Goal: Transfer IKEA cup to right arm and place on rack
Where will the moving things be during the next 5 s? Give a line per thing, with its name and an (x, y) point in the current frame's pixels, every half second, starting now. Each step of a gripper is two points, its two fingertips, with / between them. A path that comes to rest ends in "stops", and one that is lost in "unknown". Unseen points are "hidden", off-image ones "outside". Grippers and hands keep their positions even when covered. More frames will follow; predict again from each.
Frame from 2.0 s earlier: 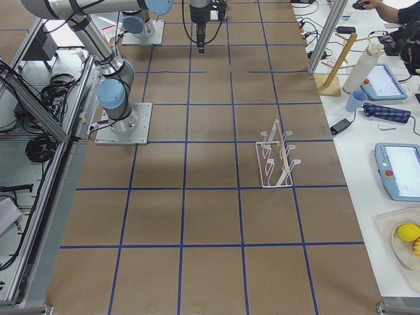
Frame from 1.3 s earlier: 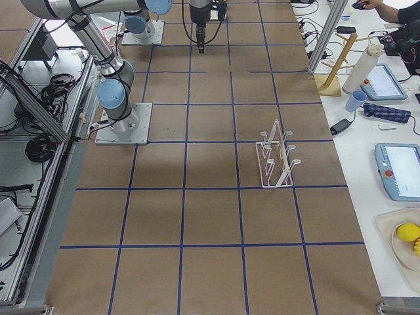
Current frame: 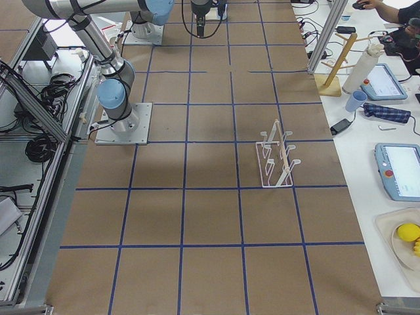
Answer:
robot's right gripper: (203, 18)/(201, 36) (206, 2)/(204, 23) outside/(210, 15) outside/(212, 10) outside/(217, 10) outside/(216, 10) outside/(216, 8) outside/(213, 8) outside/(213, 6) stops

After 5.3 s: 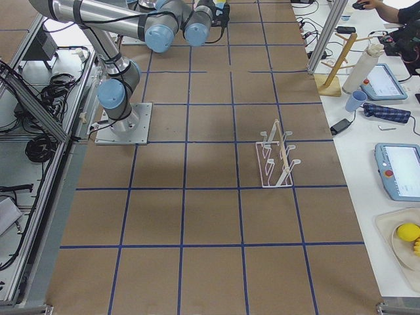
robot's right gripper: outside/(211, 6) outside/(212, 7) outside/(214, 11) outside/(214, 9) outside/(212, 6) outside/(209, 5) outside/(208, 2) outside outside outside/(215, 5) (217, 7)/(212, 22)

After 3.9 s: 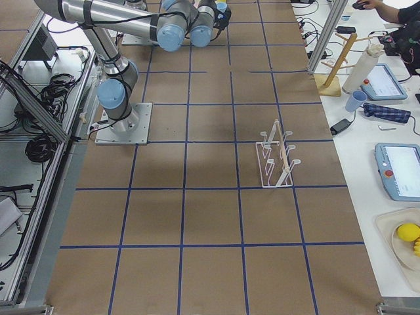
pale grey plastic cup: hidden hidden hidden (209, 49) (222, 73) (236, 101) (245, 111) (254, 120) (263, 128) (263, 131) (263, 134)
robot's left gripper: outside outside outside outside (228, 9)/(232, 8) outside/(237, 3) outside outside stops
robot's right gripper: outside outside/(214, 3) (218, 5)/(213, 20) (210, 35)/(208, 49) (218, 64)/(218, 76) (234, 90)/(237, 101) (247, 106)/(250, 117) (255, 114)/(258, 125) (259, 120)/(263, 131) (260, 122)/(264, 133) (259, 125)/(263, 136)

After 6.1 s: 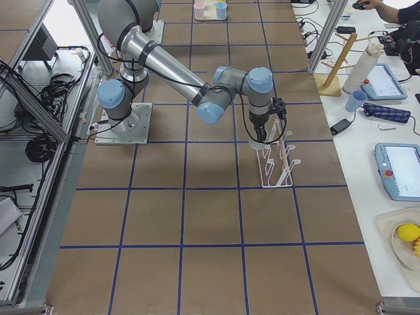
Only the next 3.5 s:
robot's right gripper: (257, 131)/(260, 143) (256, 127)/(261, 143) (247, 110)/(250, 127) (228, 77)/(228, 93) (219, 50)/(216, 64) (208, 44)/(206, 57) (205, 47)/(202, 60) (204, 46)/(201, 59)

